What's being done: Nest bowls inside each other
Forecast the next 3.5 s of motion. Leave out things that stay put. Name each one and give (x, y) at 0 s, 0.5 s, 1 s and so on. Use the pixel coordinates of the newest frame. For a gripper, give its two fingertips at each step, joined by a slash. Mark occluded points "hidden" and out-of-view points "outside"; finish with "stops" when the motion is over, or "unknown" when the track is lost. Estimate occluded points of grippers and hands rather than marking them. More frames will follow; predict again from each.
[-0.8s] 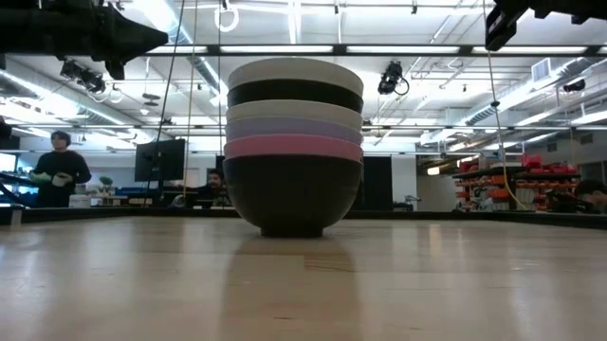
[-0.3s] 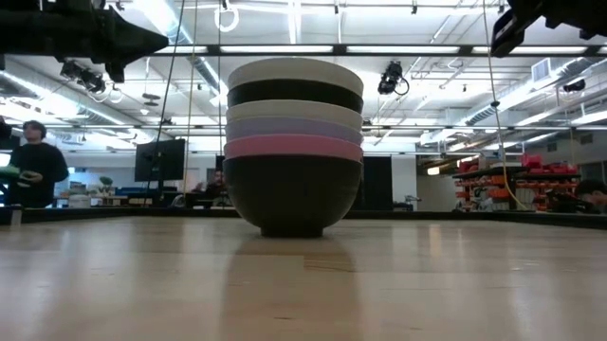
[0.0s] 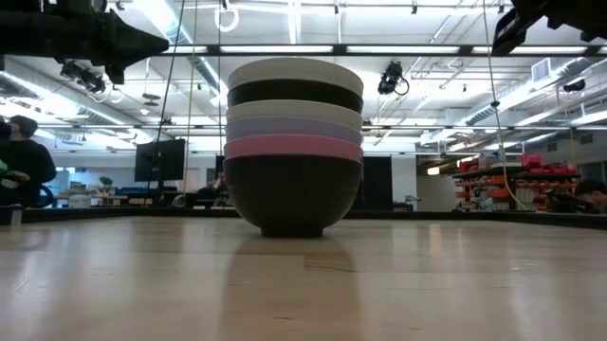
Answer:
robot's left gripper: (170, 46)/(170, 46) (170, 47)/(170, 46) (169, 38)/(169, 37) (157, 29)/(157, 28) (159, 57)/(159, 56) (158, 70)/(158, 70) (160, 65)/(160, 64) (167, 64)/(167, 63)
robot's right gripper: outside outside outside outside outside outside (536, 8)/(535, 9) (536, 12)/(535, 13)

